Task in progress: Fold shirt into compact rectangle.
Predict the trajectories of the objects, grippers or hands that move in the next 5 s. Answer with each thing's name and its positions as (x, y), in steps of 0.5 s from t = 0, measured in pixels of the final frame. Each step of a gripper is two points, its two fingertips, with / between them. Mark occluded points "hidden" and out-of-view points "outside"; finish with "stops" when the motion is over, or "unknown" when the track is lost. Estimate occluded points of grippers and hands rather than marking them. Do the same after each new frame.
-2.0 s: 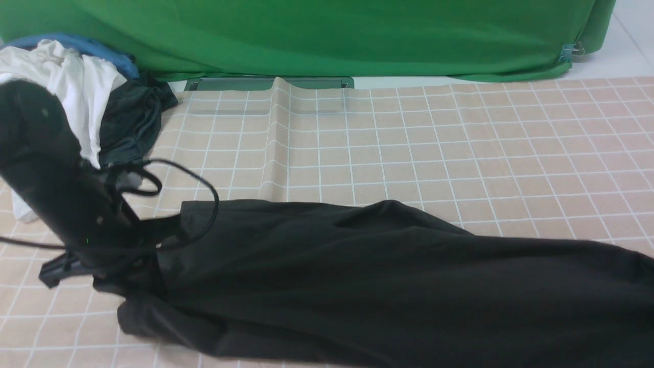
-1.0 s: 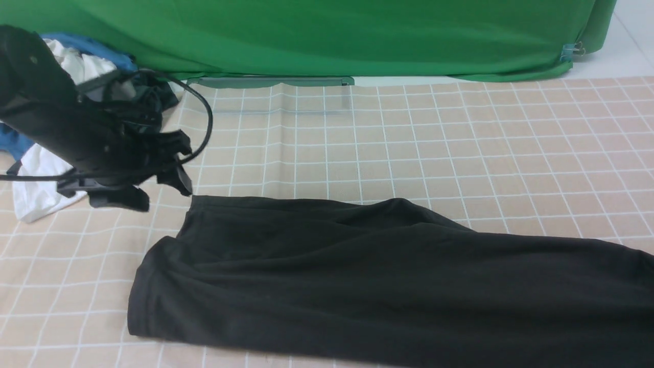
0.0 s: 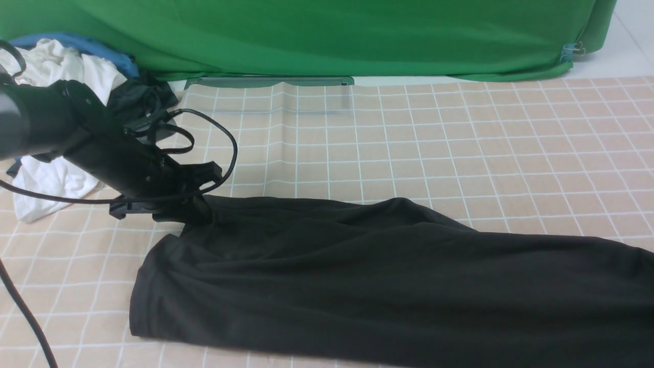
dark grey shirt: (404, 285) (404, 283) (404, 283) (404, 283) (404, 283) (403, 281) (402, 280) (402, 280) (402, 280) (414, 272) (360, 270)
robot's left gripper: (205, 217)/(206, 217) (189, 170)/(190, 170) (200, 179)/(203, 178) (187, 195)/(221, 189) (216, 207)/(223, 205) (188, 179)/(189, 178) (172, 175)/(195, 165) (164, 137)/(204, 119) (166, 137)/(205, 119) (137, 64)/(177, 50) outside
robot's right gripper: outside outside outside outside outside outside outside outside outside outside (438, 174)/(450, 173)

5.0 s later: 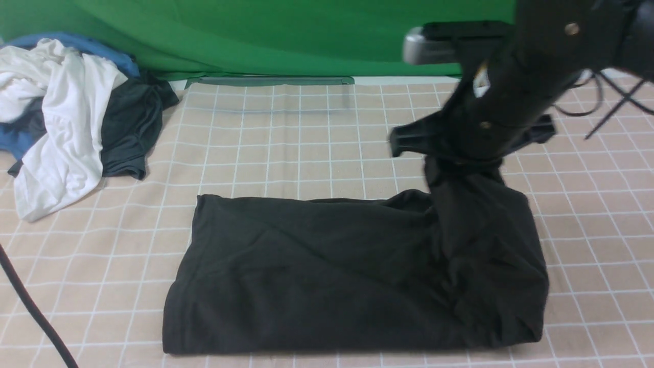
dark grey shirt: (360, 270) (315, 272) (301, 274) stops
robot's left gripper: outside outside outside outside outside outside (149, 94)/(151, 93) (181, 223)/(183, 221) (203, 239)/(237, 244) (213, 258)/(235, 262) (220, 240)/(220, 241)
robot's right gripper: (438, 174)/(450, 173) (244, 211)/(256, 210) (171, 228)/(198, 226) (228, 238)/(239, 234) (153, 320)/(156, 319) (253, 239)/(255, 238) (317, 318)/(319, 317) (393, 216)/(395, 215) (416, 210)/(418, 209) stops

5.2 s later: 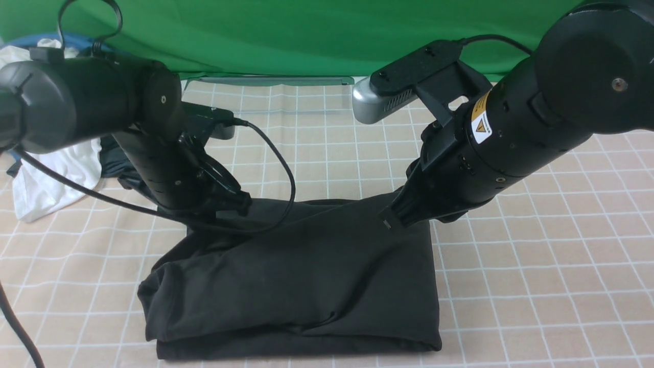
robot's left gripper: (206, 225)/(207, 225) (150, 248)/(156, 248) (159, 285)/(201, 273) (165, 279)/(183, 275) (162, 216)/(165, 216) (167, 237)/(170, 237) (135, 192)/(170, 187) (186, 291)/(196, 289) (162, 237)/(164, 237) (143, 118)/(145, 118) (143, 118)/(145, 118)
robot's right gripper: (414, 208)/(416, 207) (413, 211)/(415, 210) (409, 218)/(411, 217) (409, 218)/(410, 217) (409, 218)/(410, 217) (409, 218)/(410, 217) (418, 228)/(419, 227) (412, 281)/(414, 279) (424, 309)/(426, 307) (578, 145)/(580, 143) outside

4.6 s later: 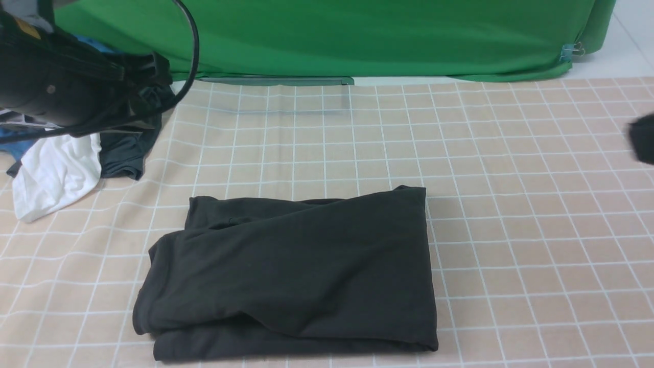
robot's left gripper: (143, 118)/(145, 118) (143, 118)/(145, 118) (144, 116)/(145, 116) (144, 98)/(146, 98) (150, 97)/(152, 97) (149, 116)/(151, 116) (92, 126)/(94, 125) (31, 183)/(34, 183) (86, 290)/(87, 290) (53, 198)/(54, 198) (50, 197)/(52, 196)
robot's right gripper: (641, 137)/(643, 135) outside outside (652, 205)/outside outside outside outside outside stops

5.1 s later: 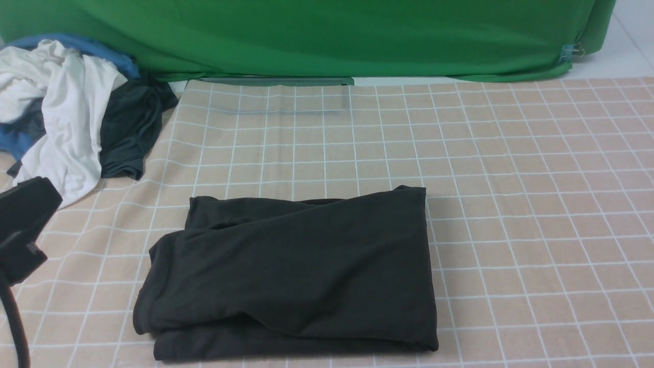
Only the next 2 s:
robot's left gripper: (43, 194)/(45, 194) (30, 274)/(32, 273) (31, 319)/(33, 318) stops

